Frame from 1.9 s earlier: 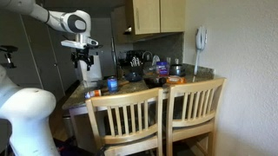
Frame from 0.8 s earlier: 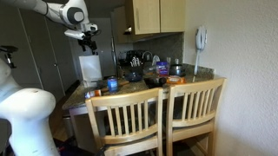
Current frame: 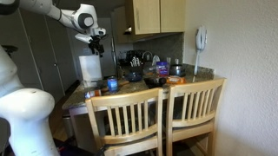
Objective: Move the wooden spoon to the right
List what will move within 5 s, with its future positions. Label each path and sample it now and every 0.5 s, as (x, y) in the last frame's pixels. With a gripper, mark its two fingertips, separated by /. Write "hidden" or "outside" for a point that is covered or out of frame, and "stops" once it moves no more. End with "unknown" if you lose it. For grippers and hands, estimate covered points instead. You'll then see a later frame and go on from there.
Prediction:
gripper: (102, 57)/(94, 53) (112, 59)/(105, 58) (119, 60)/(112, 60) (120, 64)/(113, 64) (117, 67)/(110, 66) (117, 67)/(110, 66) (120, 71)/(114, 70) (120, 74)/(114, 73) (121, 77)/(116, 76) (121, 75)/(116, 73) (119, 79)/(114, 77)

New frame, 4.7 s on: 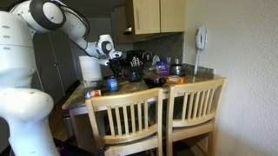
wooden spoon: (115, 86) (115, 86) (115, 86) (115, 86) (115, 86) (115, 86) (115, 86) (115, 86) (115, 83) (115, 73) (119, 64)
gripper: (120, 76)/(115, 74) (119, 79)/(114, 77) (119, 83)/(113, 82) (118, 83)/(113, 81) (119, 85)/(114, 83) (119, 87)/(114, 85) (119, 87)/(115, 86) (118, 87)/(116, 86) (118, 86)/(117, 86) (120, 71)/(118, 71) (123, 61)/(122, 61)

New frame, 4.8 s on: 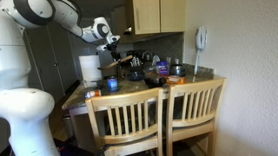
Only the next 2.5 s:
wooden spoon: (115, 63) (124, 65) (133, 67) (141, 71) (136, 76) (135, 82)
gripper: (120, 63)/(119, 63) (131, 61)/(130, 60) (138, 68)/(138, 67) (144, 71)/(144, 70) (139, 78)/(139, 78) (136, 78)/(135, 77)

